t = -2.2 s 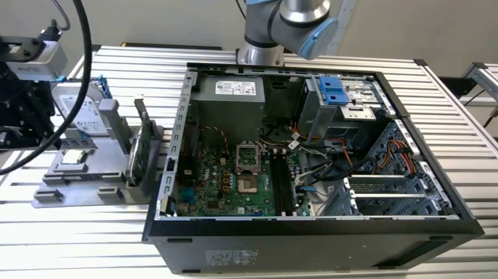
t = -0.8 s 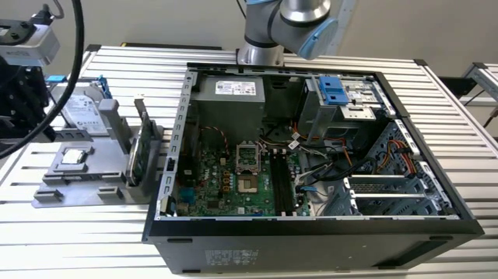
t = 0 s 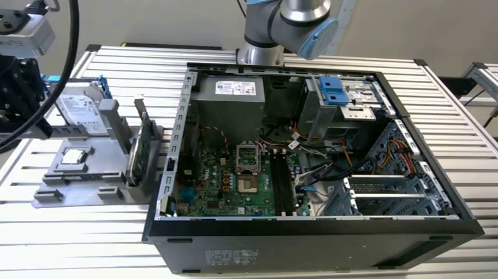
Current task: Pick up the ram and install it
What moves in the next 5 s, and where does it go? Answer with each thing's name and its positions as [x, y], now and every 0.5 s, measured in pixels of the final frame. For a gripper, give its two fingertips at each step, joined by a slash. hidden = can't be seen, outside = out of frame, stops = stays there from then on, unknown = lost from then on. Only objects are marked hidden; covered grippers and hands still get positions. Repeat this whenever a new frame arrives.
RAM stick: [45, 132] [43, 129] [41, 126] [39, 122] [37, 119] [34, 116] [32, 113] [30, 111] [29, 109] [29, 108] [34, 108]
gripper: [43, 134]/[43, 134] [41, 132]/[41, 132] [39, 129]/[39, 129] [37, 126]/[37, 126] [34, 123]/[34, 123] [31, 119]/[31, 119] [29, 116]/[29, 116] [27, 114]/[27, 114] stops

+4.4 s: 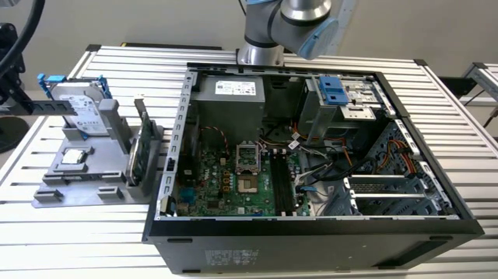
RAM stick: [28, 108] [33, 108] [38, 108] [43, 108] [48, 108] [54, 108] [61, 109] [68, 109] [75, 109] [81, 109] [88, 109]
gripper: [25, 112]/[25, 112] [27, 112]/[27, 112] [33, 112]/[33, 112] [40, 112]/[40, 112] [48, 112]/[48, 112] [55, 112]/[55, 112] [62, 112]/[62, 112] [68, 112]/[68, 112] [75, 112]/[75, 112] [82, 112]/[82, 112] [89, 112]/[89, 112]

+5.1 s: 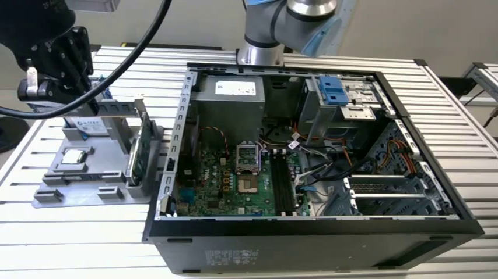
RAM stick: [89, 109] [97, 109] [104, 109] [111, 109] [118, 109] [125, 109] [131, 110] [138, 110] [144, 110] [151, 110] [158, 110]
gripper: [91, 112]/[91, 112] [98, 112]/[98, 112] [106, 113]/[106, 113] [113, 113]/[113, 113] [121, 113]/[121, 113] [128, 113]/[128, 113] [136, 113]/[136, 113] [143, 113]/[143, 113] [150, 113]/[150, 113] [158, 113]/[158, 113] [166, 113]/[166, 113]

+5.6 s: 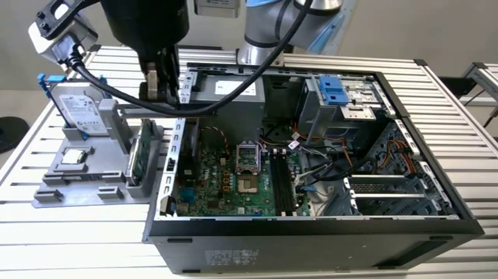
RAM stick: [167, 111] [174, 111] [182, 111] [191, 111] [200, 111] [209, 112] [217, 112] [226, 112] [234, 112] [242, 112] [251, 112]
gripper: [174, 113]/[174, 113] [183, 114]/[183, 114] [191, 114]/[191, 114] [199, 114]/[199, 114] [208, 114]/[208, 114] [216, 114]/[216, 114] [225, 114]/[225, 114] [233, 114]/[233, 114] [241, 115]/[241, 115] [248, 115]/[248, 115] [256, 115]/[256, 115]

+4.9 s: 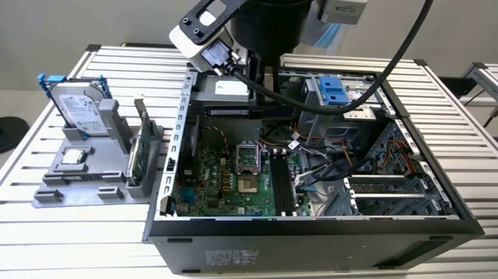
RAM stick: [249, 112] [257, 112] [265, 112] [272, 113] [279, 113] [286, 113] [294, 113] [300, 113] [305, 114] stops
gripper: [255, 115]/[255, 115] [262, 115]/[262, 115] [269, 115]/[269, 115] [276, 115]/[276, 115] [283, 115]/[283, 115] [290, 115]/[290, 115] [297, 116]/[297, 116] [304, 116]/[304, 116] [307, 116]/[307, 116] stops

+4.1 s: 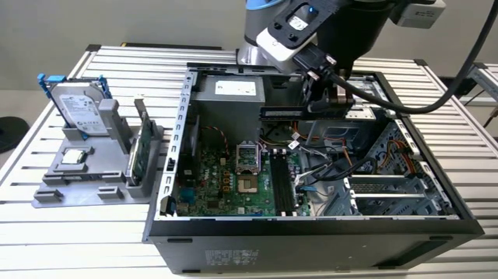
RAM stick: [306, 114] [306, 115] [306, 116] [306, 117] [306, 117] [306, 119] [305, 121] stops
gripper: [307, 116]/[307, 116] [308, 116]/[308, 116] [308, 116]/[308, 116] [308, 117]/[308, 117] [307, 119]/[307, 119] [306, 122]/[306, 122] [306, 123]/[306, 123] [307, 125]/[307, 125] stops

